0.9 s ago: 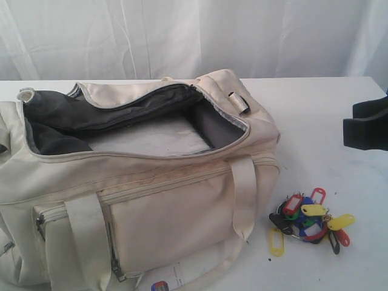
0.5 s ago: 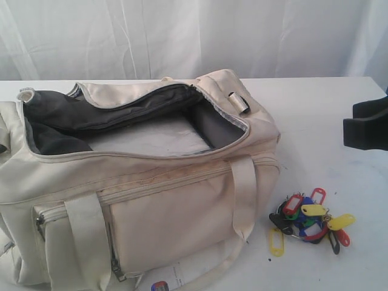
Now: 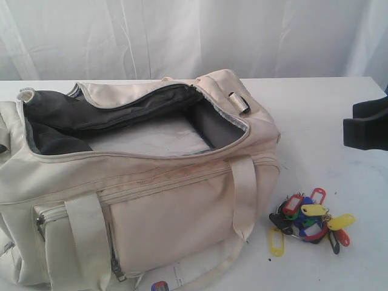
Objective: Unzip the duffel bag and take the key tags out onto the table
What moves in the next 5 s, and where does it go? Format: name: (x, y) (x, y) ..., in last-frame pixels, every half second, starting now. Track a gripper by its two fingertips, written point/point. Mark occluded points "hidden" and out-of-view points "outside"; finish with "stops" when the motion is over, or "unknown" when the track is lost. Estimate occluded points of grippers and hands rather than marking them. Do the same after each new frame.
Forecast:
robot's right gripper: (357, 114)/(357, 114) outside outside outside outside outside outside outside outside stops

